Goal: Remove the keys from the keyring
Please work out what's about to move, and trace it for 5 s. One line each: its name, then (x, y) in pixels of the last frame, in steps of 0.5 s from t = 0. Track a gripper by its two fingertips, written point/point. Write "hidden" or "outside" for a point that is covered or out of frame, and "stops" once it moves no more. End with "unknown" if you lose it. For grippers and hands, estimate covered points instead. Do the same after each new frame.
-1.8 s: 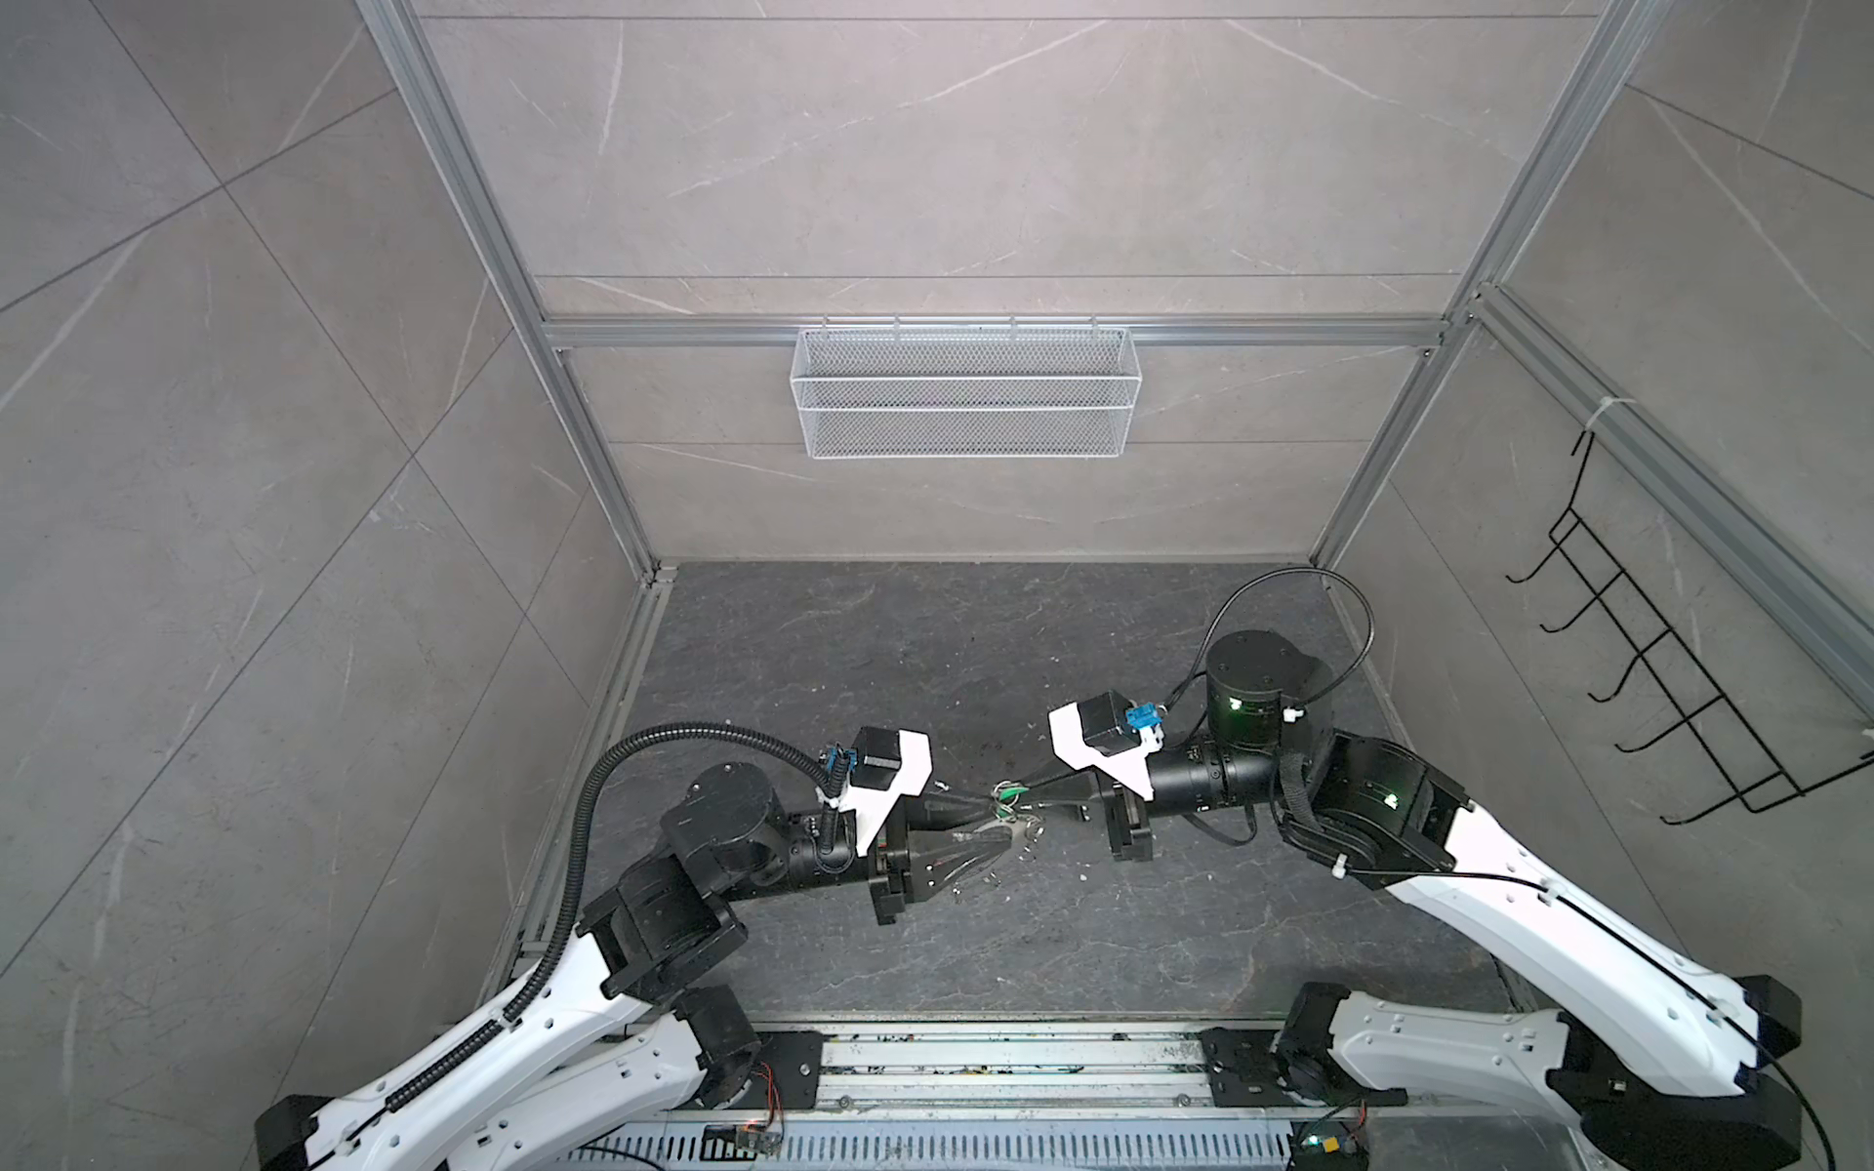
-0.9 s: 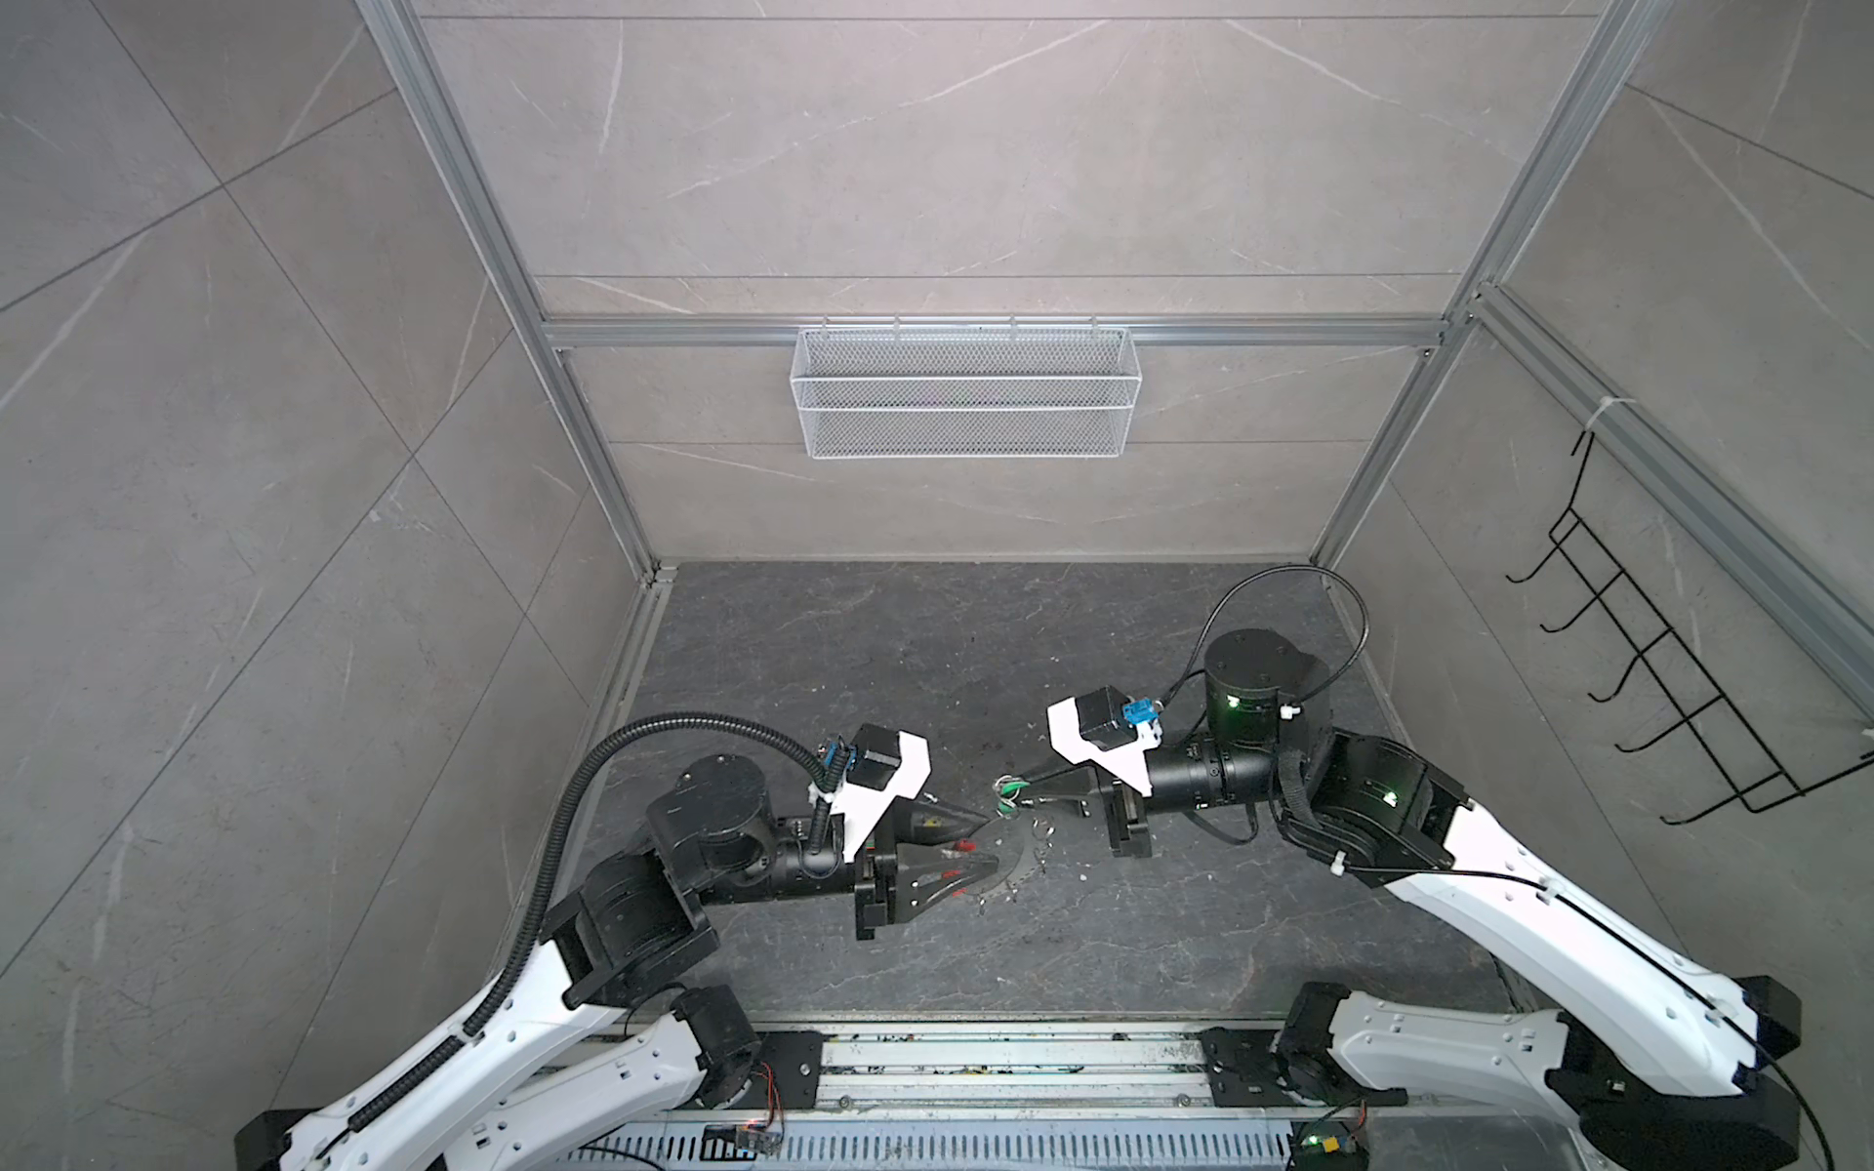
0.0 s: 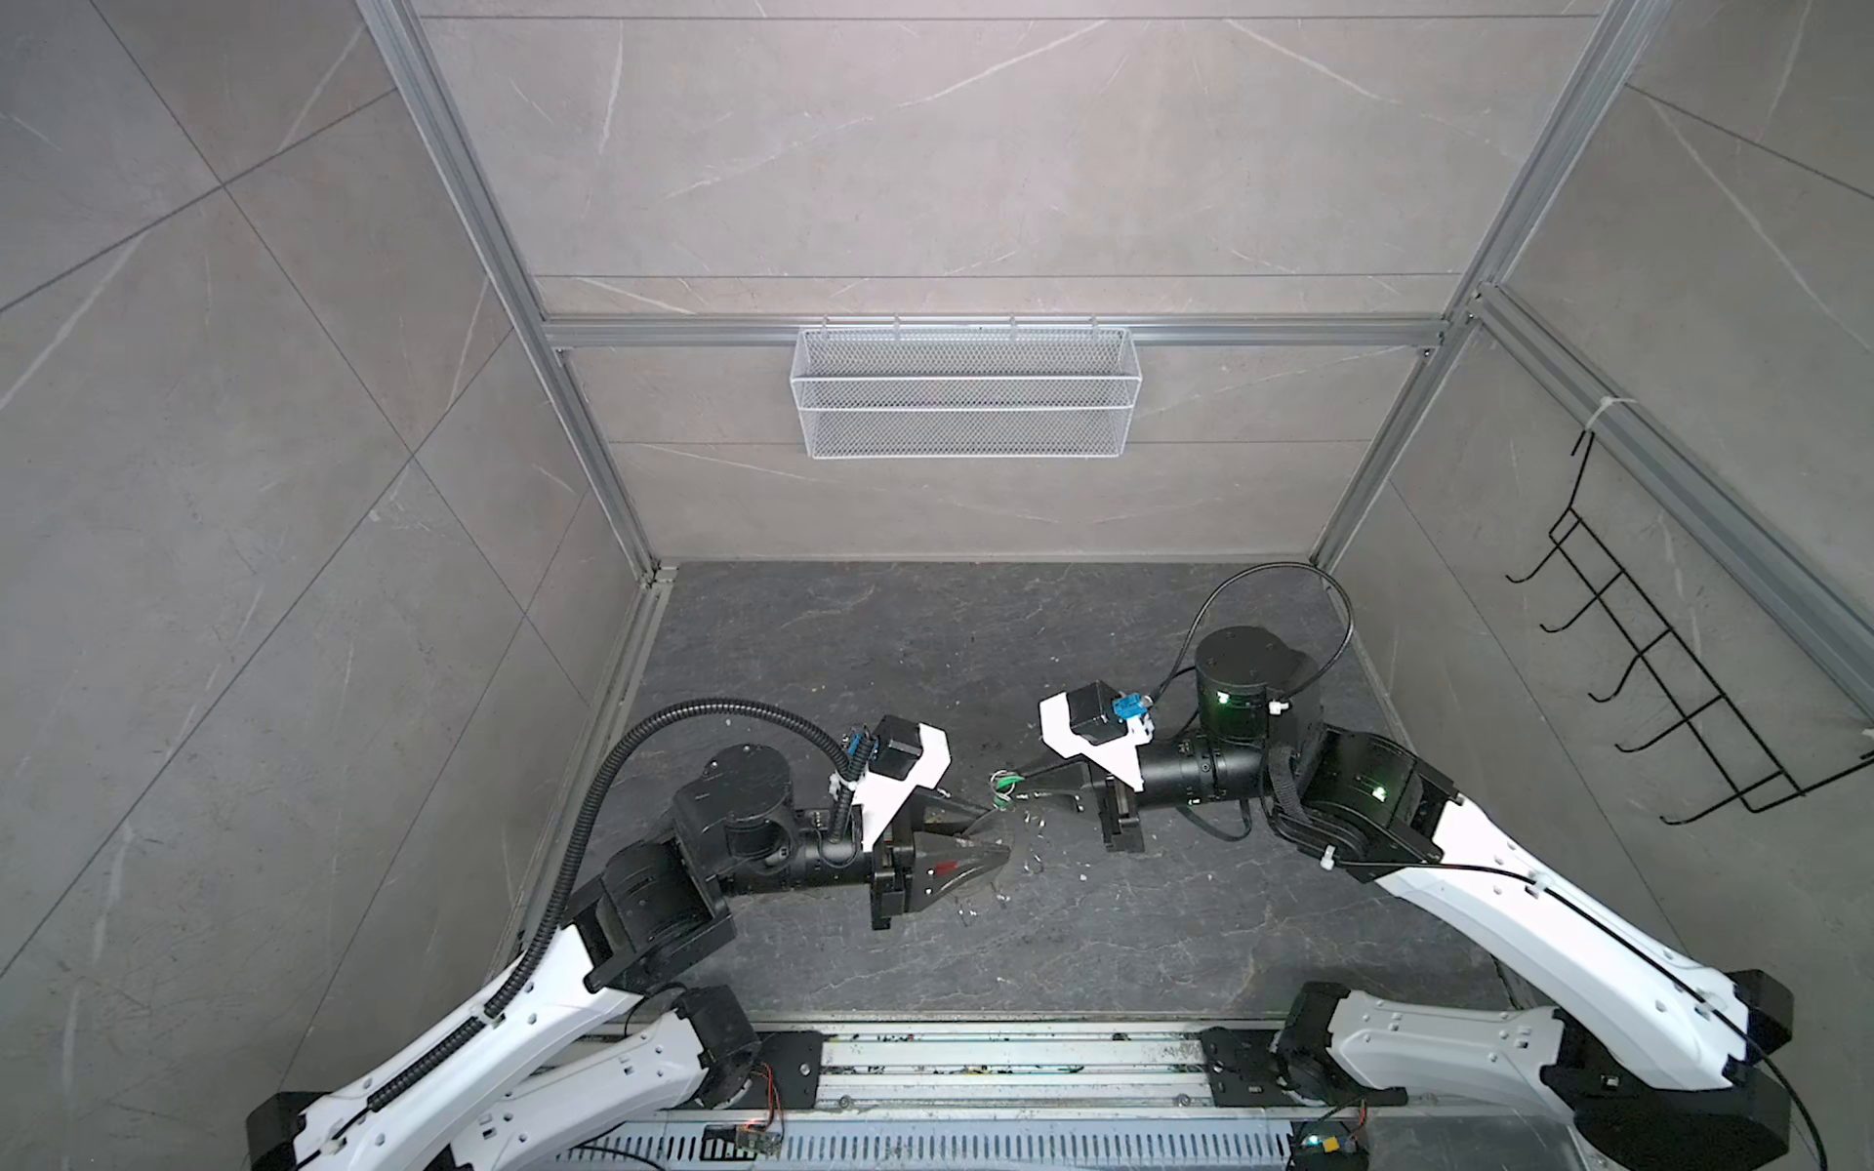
large metal keyring with red handle: (981, 855) (969, 840) (981, 837) (981, 827) (986, 830) (976, 836) hidden hidden hidden hidden (931, 849)
green-headed key: (1004, 782) (1004, 782) (1001, 779) (997, 770) (995, 762) (995, 756) hidden hidden hidden hidden (993, 820)
robot's left gripper: (1000, 823)/(1008, 855) (993, 809)/(998, 826) (1001, 804)/(1004, 813) (996, 791)/(1004, 809) (999, 784)/(1001, 788) (984, 772)/(985, 774) (971, 777)/(974, 779) (989, 789)/(991, 792) stops
robot's right gripper: (999, 790)/(999, 788) (998, 789)/(997, 788) (996, 787)/(996, 786) (993, 779)/(993, 777) (991, 770)/(991, 769) (986, 762)/(986, 758) (993, 790)/(1003, 753) (1023, 806)/(1035, 769) (1021, 811)/(1031, 773) (1023, 808)/(1034, 770) (1003, 819)/(1016, 783)

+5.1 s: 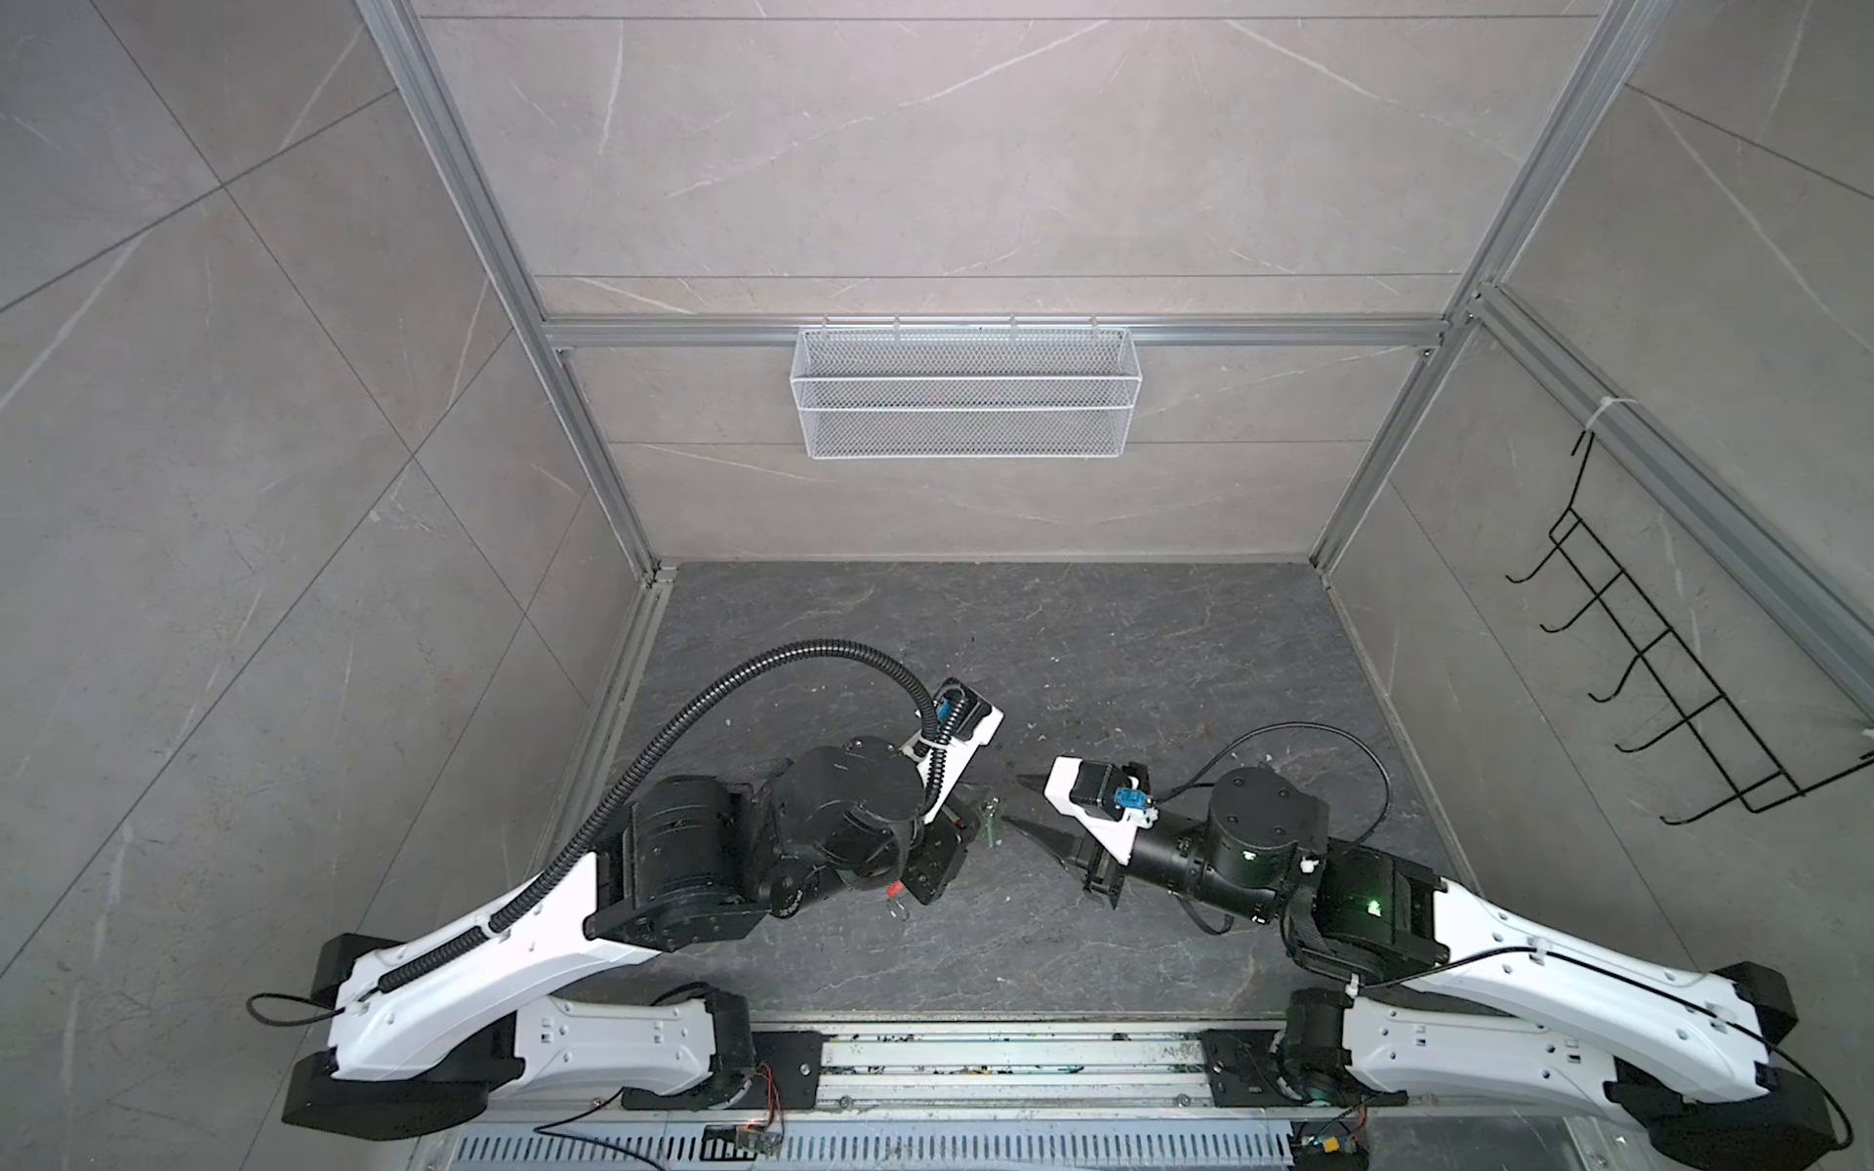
large metal keyring with red handle: (931, 849) (922, 840) (925, 834) (927, 832) (927, 837) (922, 844) (947, 809) (963, 804) (964, 812) (973, 826) (985, 832)
robot's left gripper: (978, 792)/(980, 795) (967, 793)/(969, 795) (966, 791)/(969, 793) (962, 776)/(965, 778) (962, 778)/(965, 780) (959, 780)/(961, 782) (959, 779)/(960, 780) (950, 784)/(958, 790) (939, 800)/(961, 823) (971, 788)/(995, 823) (982, 786)/(1000, 815)
robot's right gripper: (1004, 817)/(1018, 781) (1015, 777)/(1028, 746) (1003, 796)/(1013, 765) (975, 845)/(987, 802) (962, 830)/(977, 791) (963, 806)/(973, 784) (969, 797)/(970, 797) (974, 798)/(974, 797) (1015, 764)/(1015, 763) (1015, 787)/(1015, 786) (1015, 801)/(1015, 800)

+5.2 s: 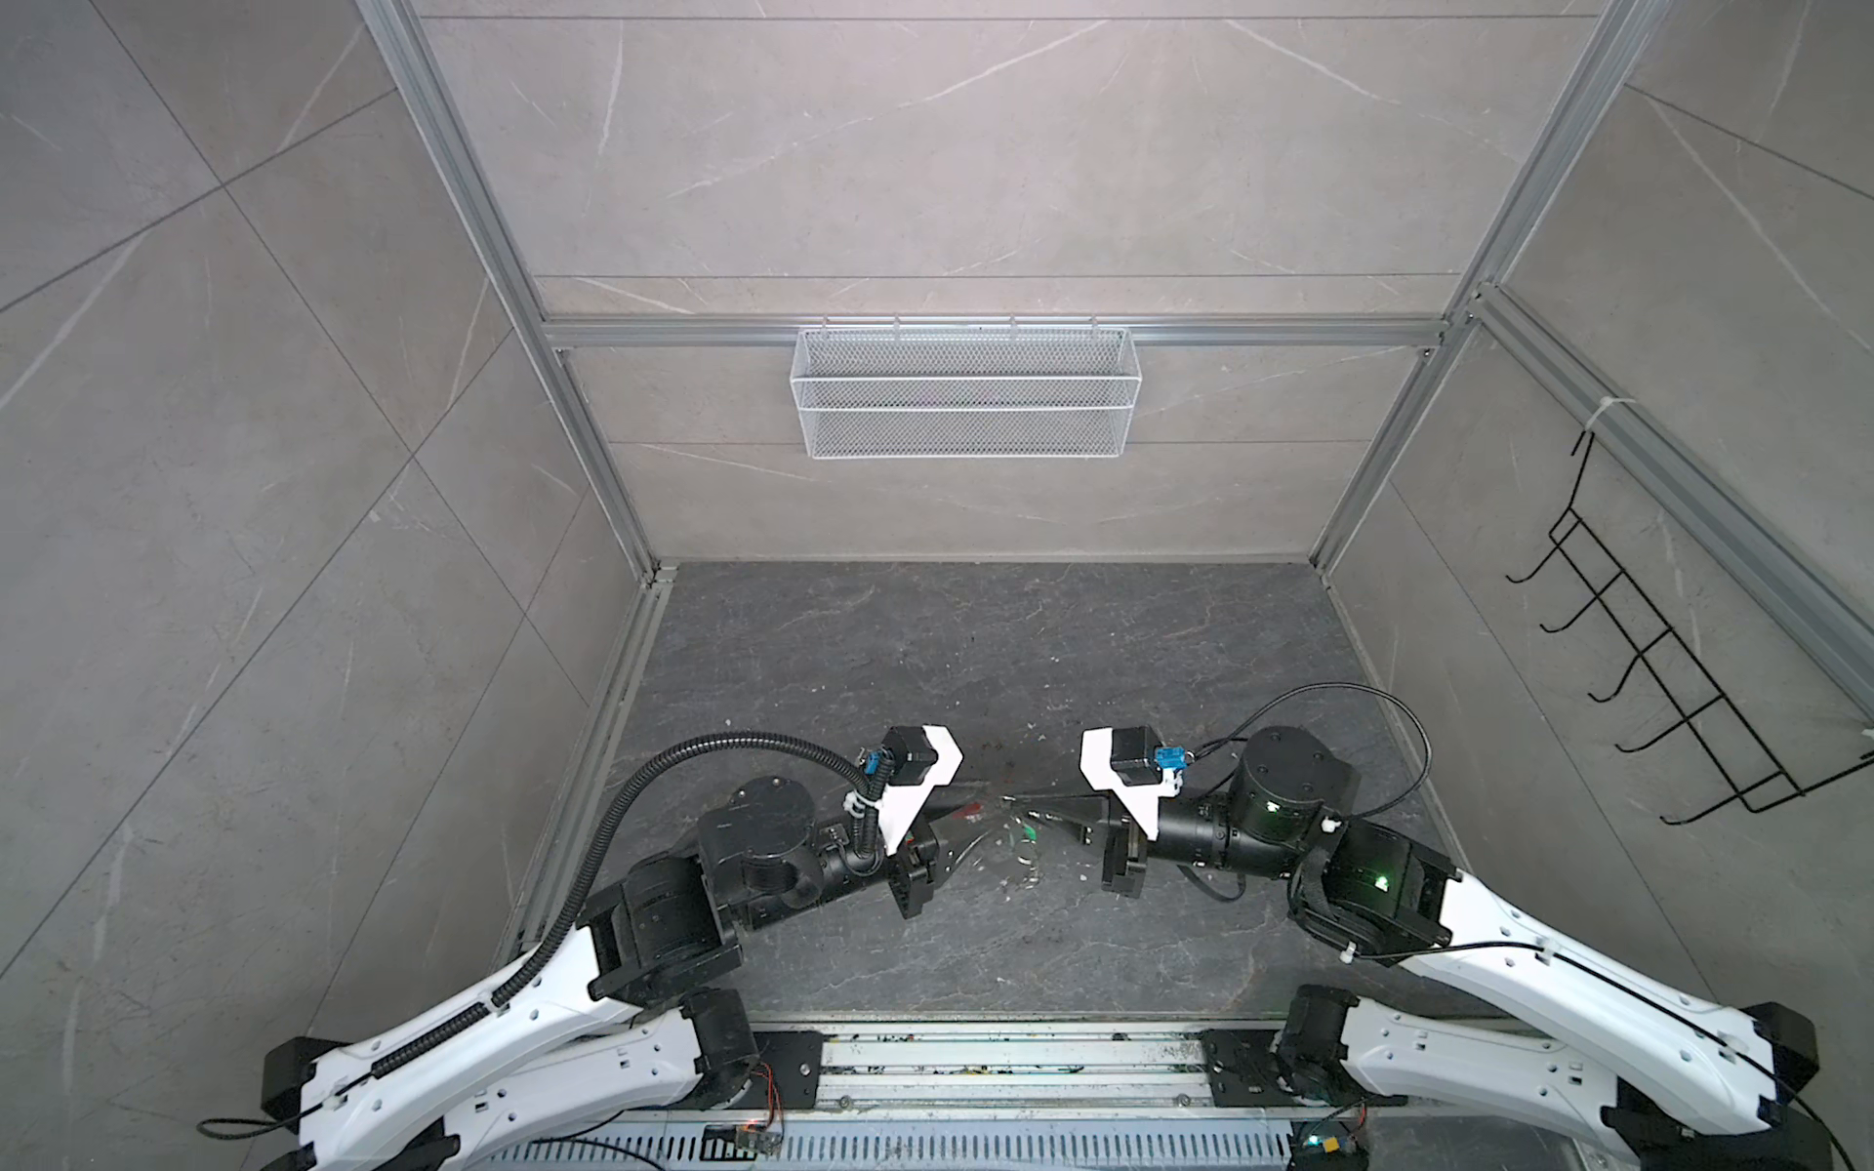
large metal keyring with red handle: (990, 828) (995, 820) (991, 821) (987, 823) (981, 820) (975, 849) (981, 866) (975, 831) stops
robot's right gripper: (1013, 804)/(1013, 803) (1010, 802)/(1010, 802) (1007, 806)/(1013, 777) (1041, 801)/(1055, 761) (1036, 820)/(1052, 785) (990, 873)/(1007, 831) (987, 843)/(1005, 808) (997, 823)/(998, 821) (1010, 816)/(1010, 815) (1016, 801)/(1017, 799) (1014, 802)/(1015, 800)

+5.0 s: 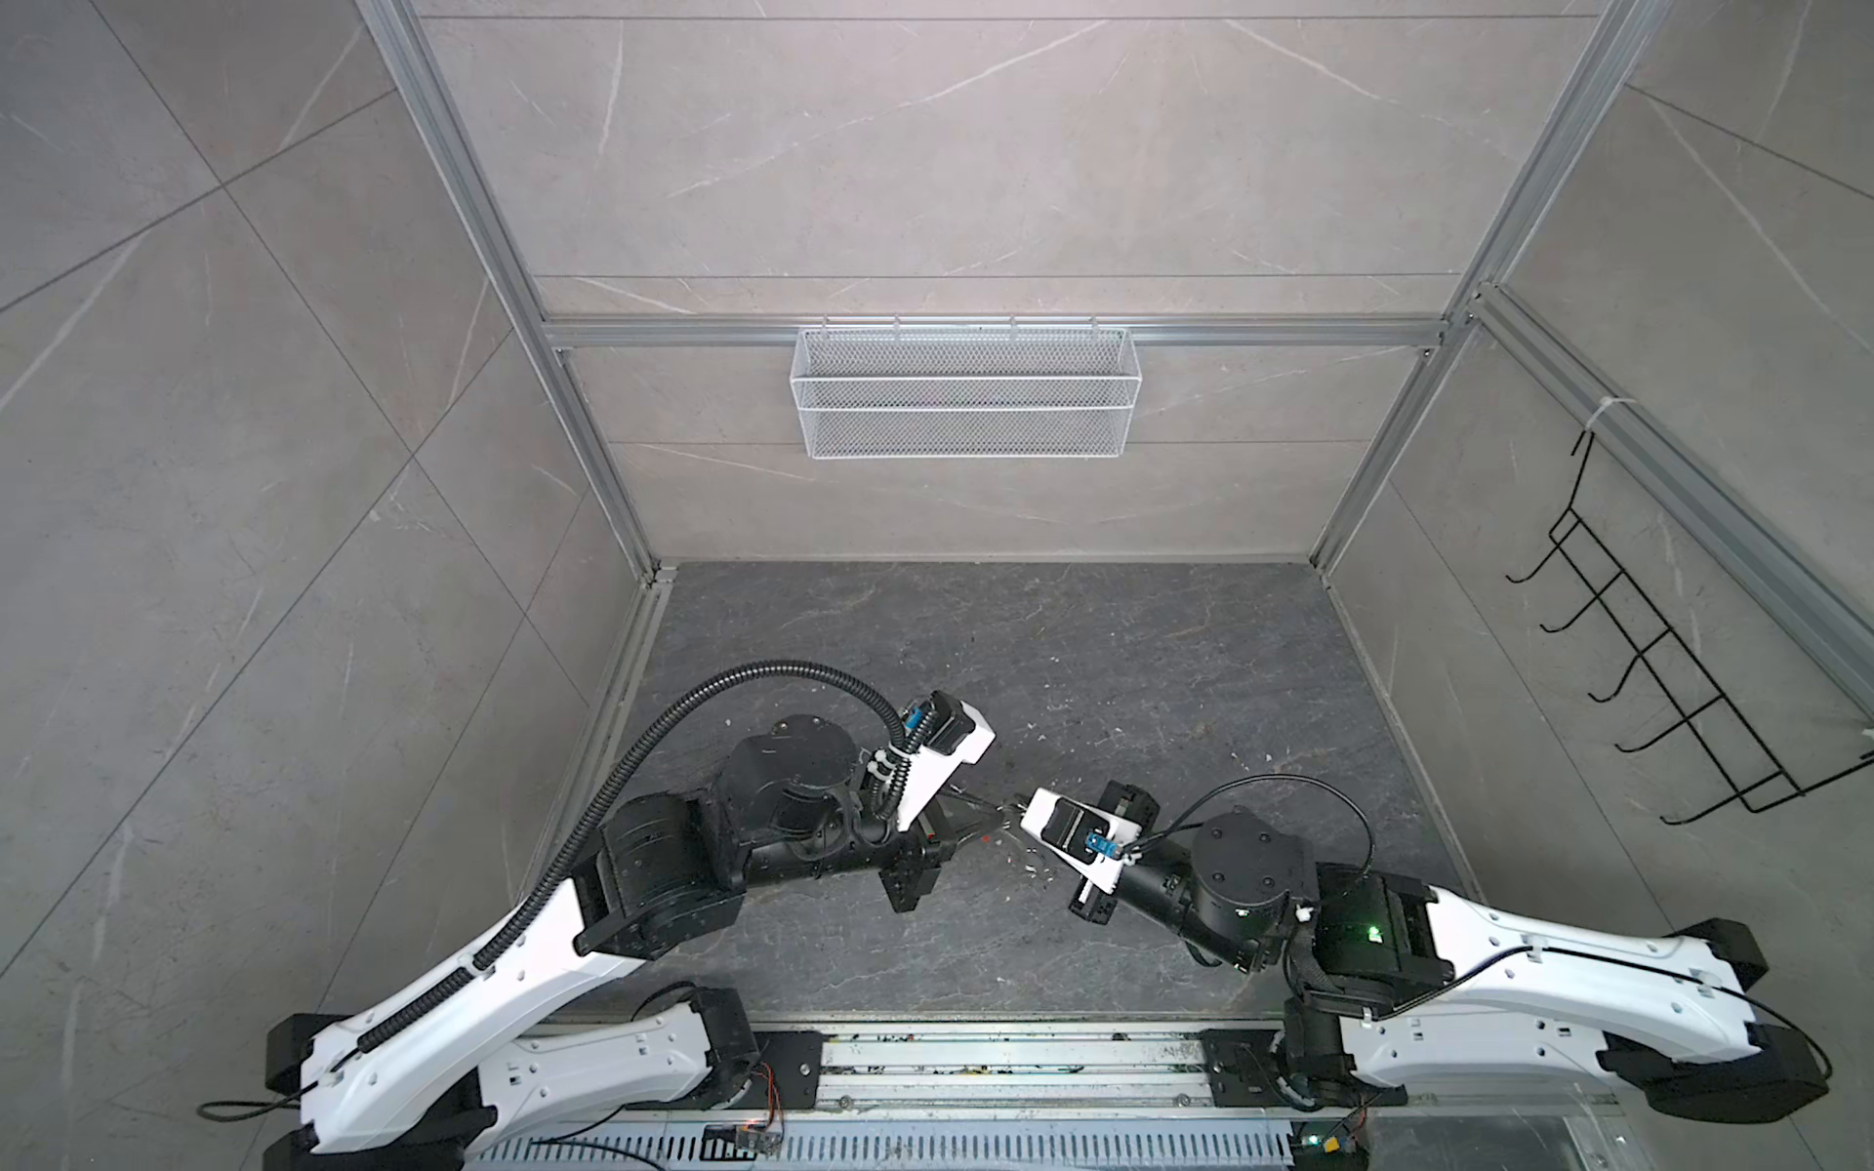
large metal keyring with red handle: (978, 826) (980, 841) (983, 851) (985, 850) (976, 843) (964, 817) (967, 820) (982, 846) (998, 871) stops
robot's left gripper: (1000, 820)/(1000, 821) (986, 814)/(999, 834) (952, 809)/(970, 840) (977, 818)/(995, 856) (968, 792)/(989, 826) (951, 779)/(975, 807) (940, 783)/(966, 807) (956, 807)/(986, 834) (958, 837)/(988, 874) (974, 840)/(1005, 877) (982, 845)/(1000, 863)
robot's right gripper: (1014, 802)/(1015, 800) (1011, 806)/(1012, 804) (1011, 805)/(1012, 804) (1010, 797)/(1011, 796) (1001, 792)/(1002, 790) (1007, 772)/(1008, 771) (1013, 776)/(1014, 775) (1033, 862)/(1034, 862) (1017, 869)/(1018, 868) stops

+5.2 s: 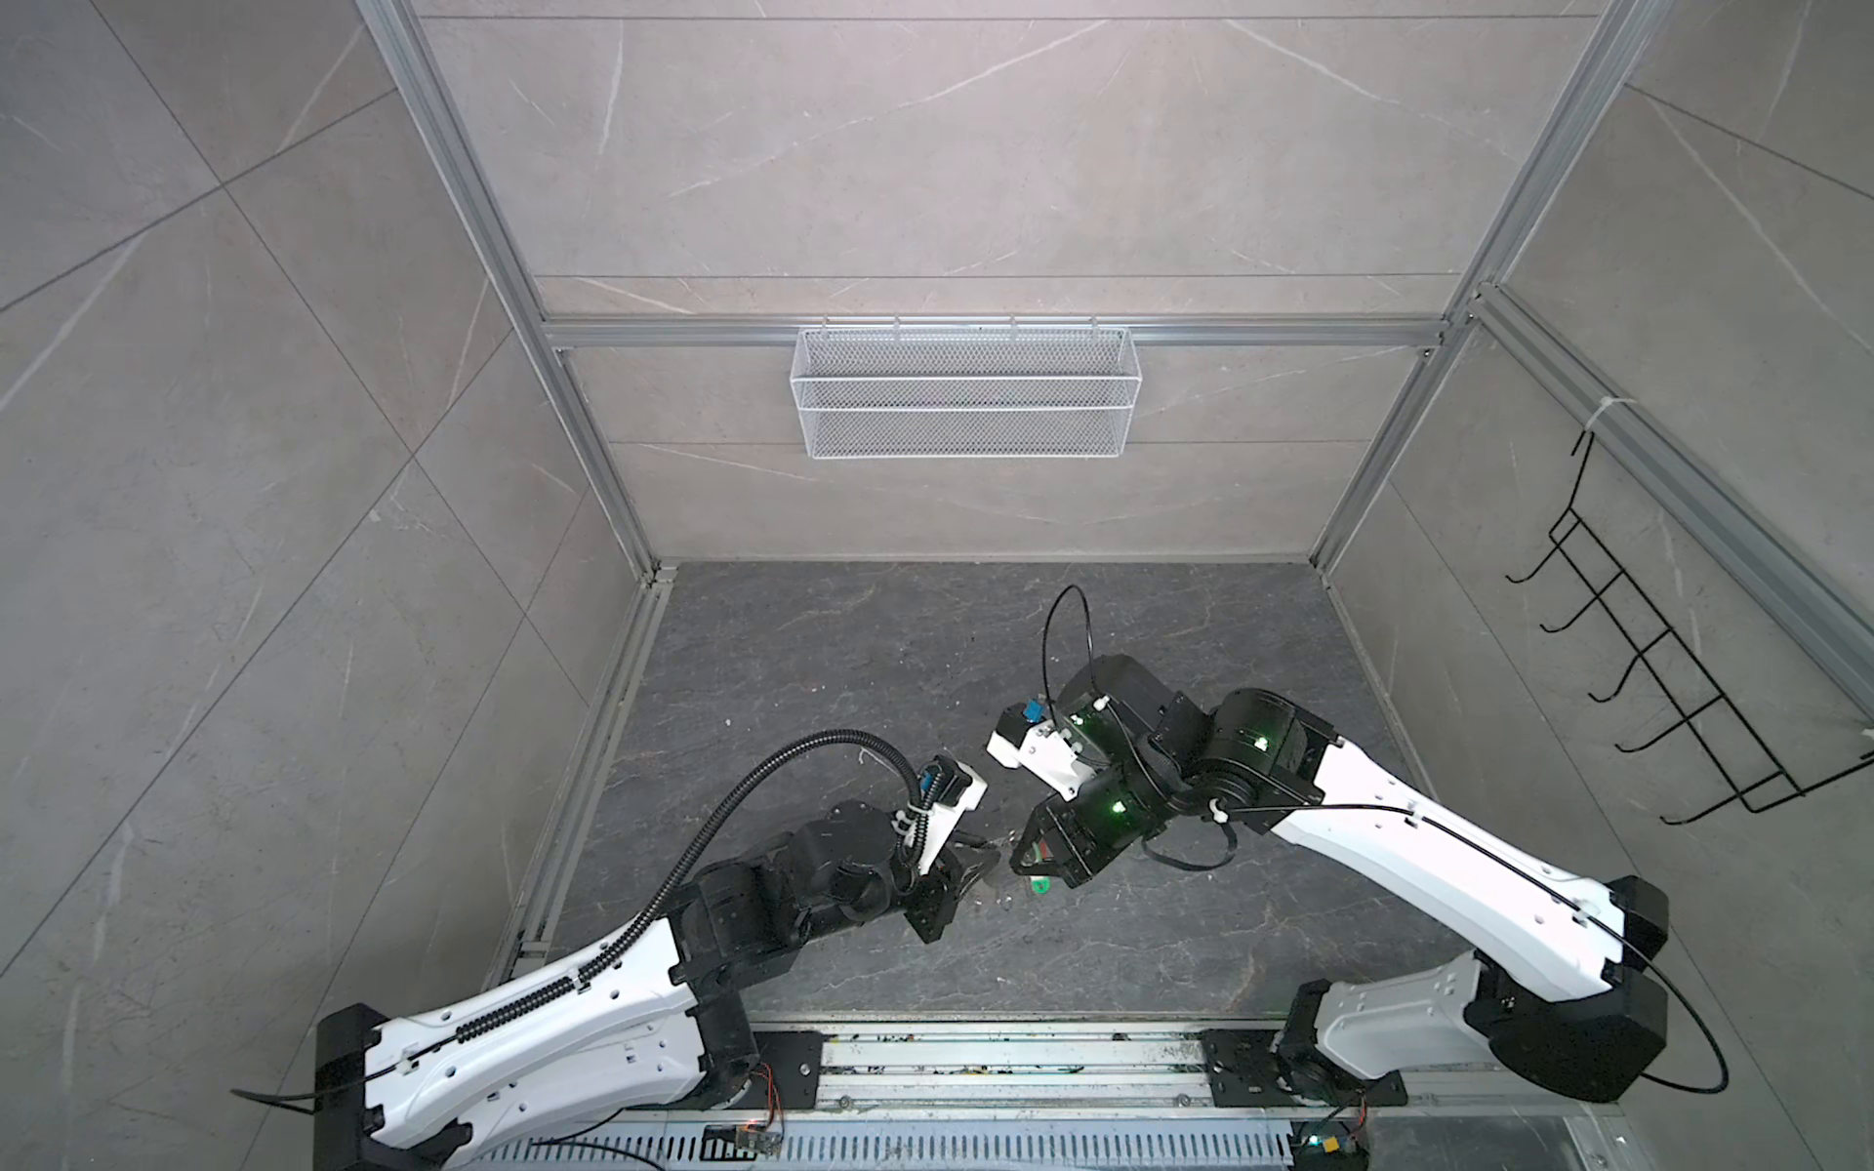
robot's left gripper: (985, 846)/(996, 857) (990, 852)/(992, 854) (991, 856)/(993, 858) (994, 860)/(995, 863) (995, 863)/(996, 865) (997, 863)/(999, 865) (999, 860)/(1000, 862) (992, 856)/(998, 864) (962, 845)/(982, 868) (989, 841)/(1006, 874) (1040, 864)/(1055, 902)
robot's right gripper: (1018, 867)/(1019, 866) (1025, 865)/(1026, 864) (1039, 855)/(1040, 854) (1048, 850)/(1049, 849) (1050, 850)/(1051, 849) (1052, 848)/(1052, 847) (1052, 843)/(1053, 842) (1049, 850)/(1050, 849) stops

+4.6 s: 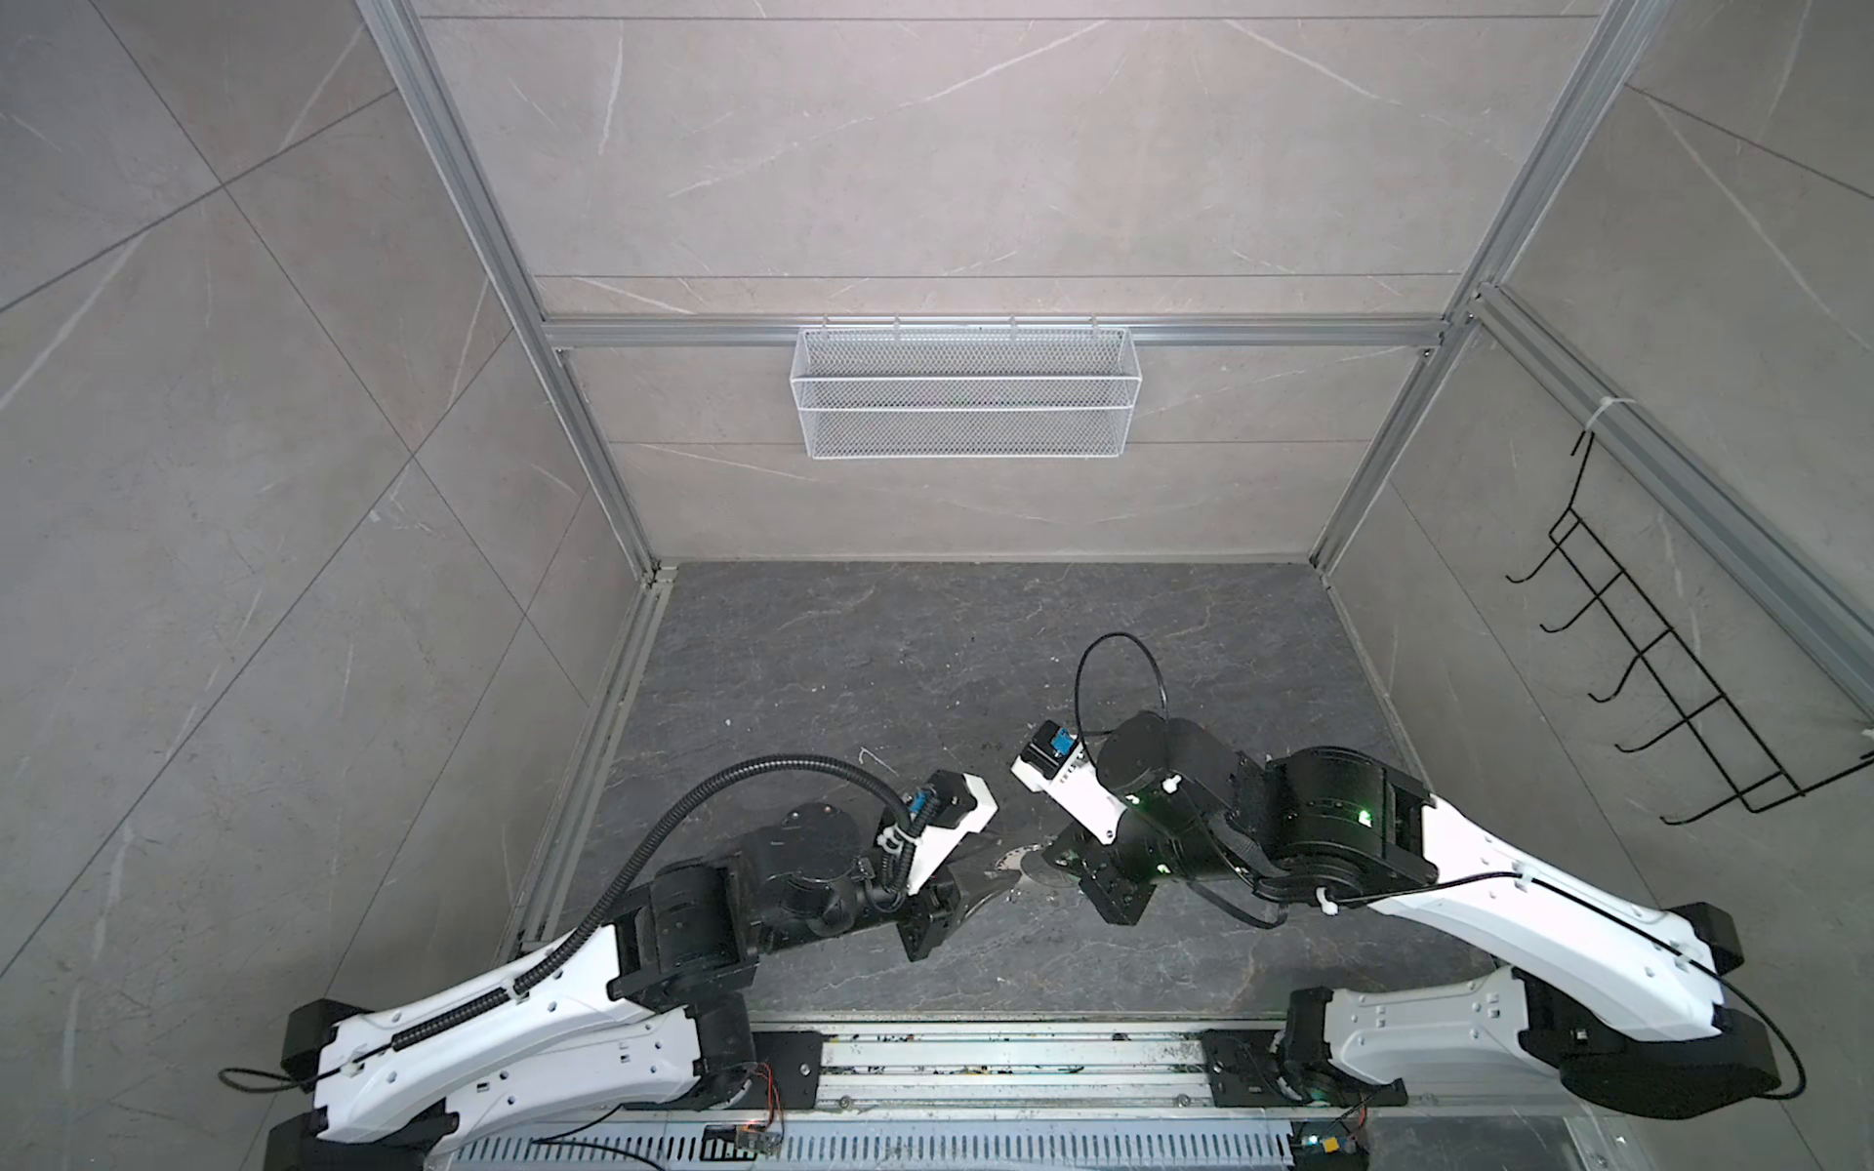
robot's left gripper: (1000, 844)/(1018, 879) (1033, 853)/(1050, 889) (1013, 832)/(1030, 865) (1009, 841)/(1024, 871) (1019, 849)/(1029, 873) (1023, 858)/(1024, 860) (1019, 867)/(1020, 868) (1003, 846)/(1004, 847) (969, 834)/(970, 834) (992, 813)/(1006, 819) (927, 737)/(993, 763)
robot's right gripper: (1051, 855)/(1051, 853) (1048, 858)/(1049, 857) (1048, 860)/(1048, 858) (1046, 862)/(1047, 861) (1041, 862)/(1041, 861) (1040, 865)/(1041, 863) (1052, 864)/(1053, 863) (1060, 849)/(1061, 848) (1093, 858)/(1094, 858) (1109, 865)/(1110, 865) (1102, 854)/(1129, 850)

